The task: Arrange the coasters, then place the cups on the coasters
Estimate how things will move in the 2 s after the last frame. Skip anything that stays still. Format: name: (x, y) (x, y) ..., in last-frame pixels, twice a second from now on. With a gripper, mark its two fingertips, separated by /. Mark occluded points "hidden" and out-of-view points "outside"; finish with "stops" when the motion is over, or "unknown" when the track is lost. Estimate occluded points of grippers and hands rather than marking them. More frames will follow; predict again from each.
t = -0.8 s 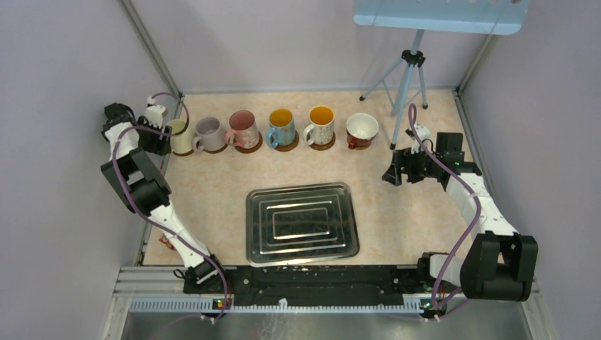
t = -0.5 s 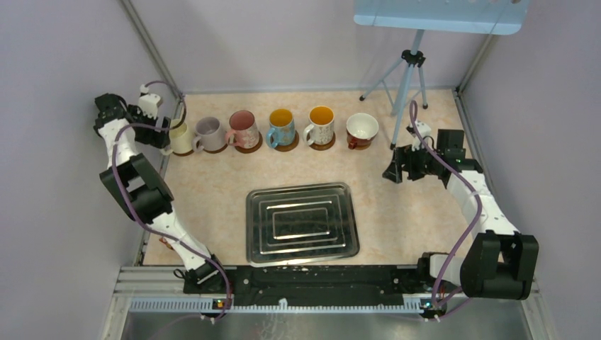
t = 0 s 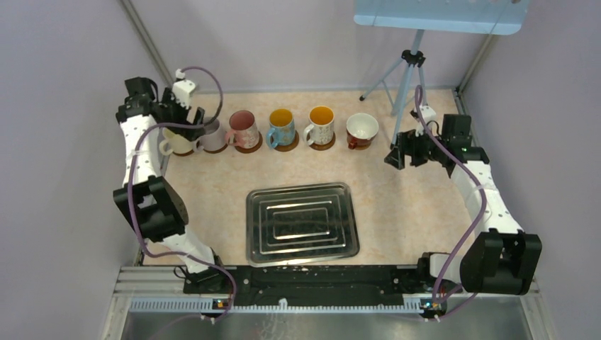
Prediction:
metal tray: (302, 224) (302, 224) (300, 222) (295, 218) (286, 213)
robot's left gripper: (186, 119)/(205, 132) (252, 192)/(257, 204) (255, 202)/(261, 211) (246, 187)/(253, 195) (239, 165)/(254, 180)
robot's right gripper: (386, 159)/(404, 152) (384, 168)/(402, 162) (383, 171)/(401, 165) stops

